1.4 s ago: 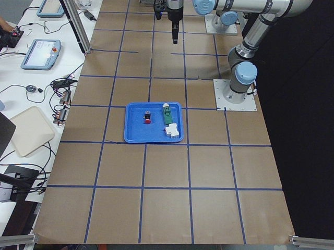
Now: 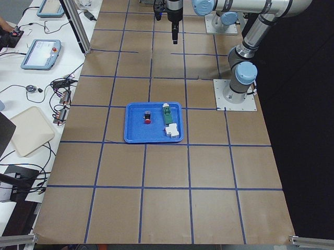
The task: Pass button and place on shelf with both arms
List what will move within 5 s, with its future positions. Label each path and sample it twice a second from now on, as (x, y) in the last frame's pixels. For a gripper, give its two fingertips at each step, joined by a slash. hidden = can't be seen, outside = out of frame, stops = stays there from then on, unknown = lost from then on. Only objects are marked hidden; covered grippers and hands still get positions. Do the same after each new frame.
robot's left gripper: (176, 45)/(176, 34) (176, 46)/(176, 35) (170, 52)/(169, 41) (166, 75)/(157, 64) (162, 96)/(147, 88) (157, 107)/(141, 104) (153, 117)/(137, 116) (151, 119)/(136, 119) (152, 120)/(138, 120) (154, 120)/(140, 121) (157, 119)/(142, 120)

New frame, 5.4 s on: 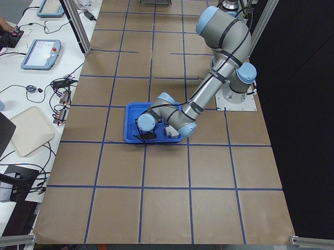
robot's left gripper: (157, 120)/(143, 120) (157, 120)/(143, 120) (157, 122)/(144, 122) (157, 122)/(144, 122) (157, 122)/(144, 122) (157, 121)/(145, 122) (154, 121)/(148, 121) (153, 120)/(147, 120) (148, 103)/(142, 101) (149, 72)/(143, 70) (155, 45)/(149, 43)
robot's right gripper: outside outside outside outside outside (164, 1)/outside (168, 4)/outside (173, 7)/(171, 1) (176, 6)/outside (175, 4)/outside (171, 1)/outside

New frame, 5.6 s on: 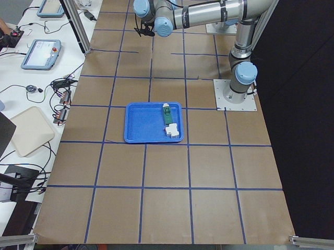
robot's left gripper: (161, 27)/(155, 26) (163, 24)/(157, 22) (163, 21)/(158, 19) (163, 19)/(157, 18) (163, 18)/(157, 16) (163, 17)/(157, 16) (163, 17)/(157, 15) (163, 16)/(157, 15) (163, 16)/(157, 14) (165, 16)/(153, 13) (159, 33)/(147, 27)
robot's right gripper: (173, 2)/outside (176, 2)/(163, 1) (175, 3)/(162, 3) (173, 4)/(160, 4) (169, 8)/(156, 7) (167, 9)/(154, 9) (168, 12)/(155, 12) (162, 14)/(156, 13) (161, 13)/(155, 13) (161, 13)/(155, 13) (157, 9)/(151, 8)

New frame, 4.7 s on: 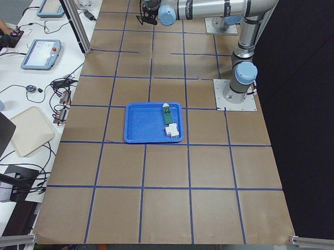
robot's left gripper: (165, 19)/(152, 16) (156, 41)/(144, 33) (159, 48)/(153, 38) (165, 48)/(162, 37) (166, 48)/(166, 38) (166, 48)/(167, 37) (166, 46)/(167, 35) stops
robot's right gripper: (160, 13)/(154, 12) (156, 6)/(149, 5) outside outside outside outside outside outside outside outside outside

